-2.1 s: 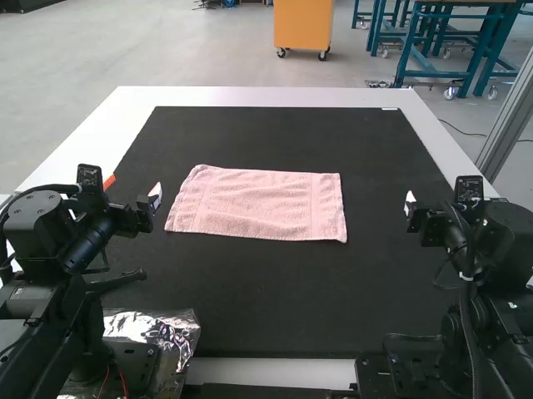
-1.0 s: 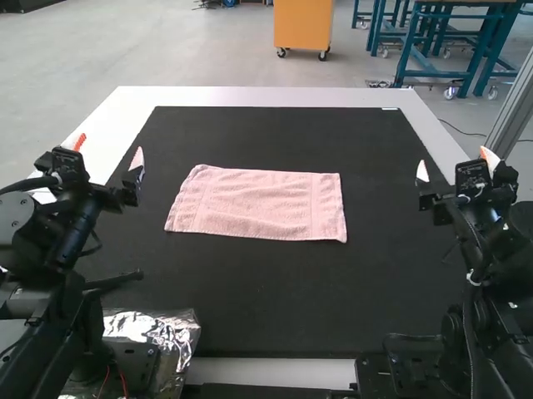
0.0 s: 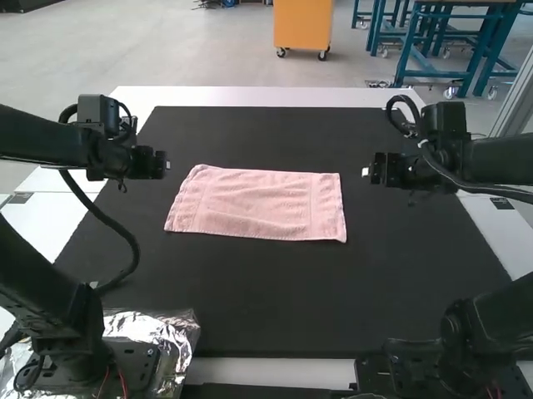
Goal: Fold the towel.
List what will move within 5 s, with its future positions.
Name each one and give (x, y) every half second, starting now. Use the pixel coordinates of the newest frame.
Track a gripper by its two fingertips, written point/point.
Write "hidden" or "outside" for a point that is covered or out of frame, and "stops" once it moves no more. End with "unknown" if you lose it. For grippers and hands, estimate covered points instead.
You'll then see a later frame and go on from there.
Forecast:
pink towel: (259, 204) (259, 204) (259, 204) (259, 204) (259, 204) (259, 204) (259, 204) (259, 204) (260, 206) (260, 212) (259, 219)
robot's left gripper: (132, 169)/(168, 165) (155, 179)/(189, 178) (163, 170)/(194, 171) (165, 173)/(195, 174) (166, 175)/(196, 178) (178, 180)/(188, 181) (186, 182)/(186, 182) (186, 174)/(186, 174) (179, 173)/(179, 173) (173, 191)/(173, 191) (169, 209)/(170, 209)
robot's right gripper: (366, 171)/(400, 170) (347, 184)/(378, 182) (340, 183)/(370, 180) (327, 187)/(355, 184) (326, 187)/(353, 183) (340, 185)/(345, 184) (340, 184)/(340, 184) (342, 166)/(342, 166) (349, 176)/(349, 176) (351, 195)/(351, 195) (352, 220)/(353, 220)

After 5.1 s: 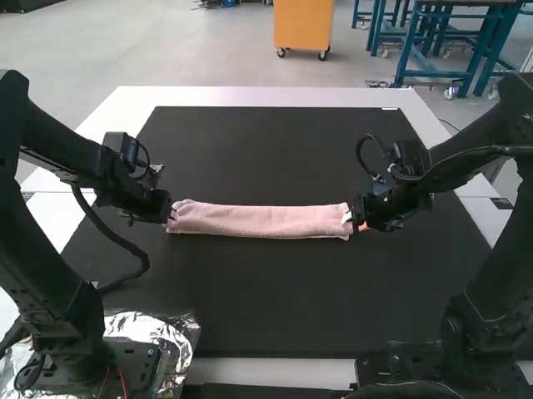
pink towel: (259, 220) (259, 220) (259, 220) (260, 222) (277, 217) (263, 216) (245, 216) (235, 216) stops
robot's left gripper: (162, 217)/(176, 217) (140, 187)/(174, 187) (140, 186)/(174, 186) (140, 184)/(174, 183) (140, 179)/(174, 179) (140, 175)/(174, 176) (139, 171)/(174, 171) stops
robot's right gripper: (345, 221)/(359, 222) (331, 200)/(360, 201) (324, 211)/(352, 212) (338, 220)/(338, 220) (350, 190)/(350, 190) (281, 194)/(281, 194) (238, 198)/(238, 198) (204, 199)/(204, 199) (176, 205)/(203, 200) (190, 153)/(194, 152) (228, 170)/(228, 170)

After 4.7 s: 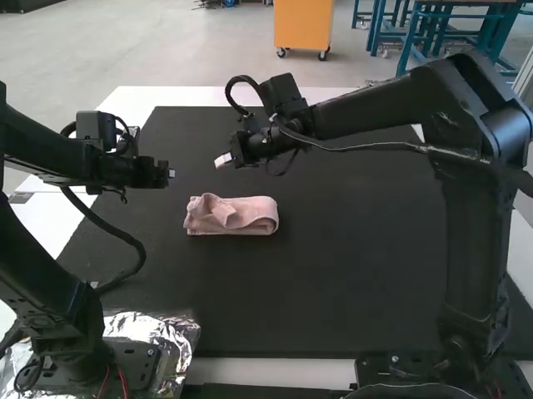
robot's left gripper: (138, 175)/(173, 172) (137, 173)/(172, 171) (138, 173)/(172, 170) (139, 176)/(173, 173) (139, 176)/(173, 174) (139, 176)/(173, 174) (140, 163)/(174, 160) (142, 104)/(181, 103) (26, 5)/(93, 5) outside/(29, 28) (58, 103)/(116, 105)
robot's right gripper: (217, 160)/(217, 160) (229, 184)/(229, 184) (229, 194)/(229, 194) (221, 202)/(221, 202) (213, 208)/(213, 208) (210, 209)/(210, 209) (211, 177)/(234, 178) (257, 54)/(286, 60) outside outside (447, 120)/(507, 120)

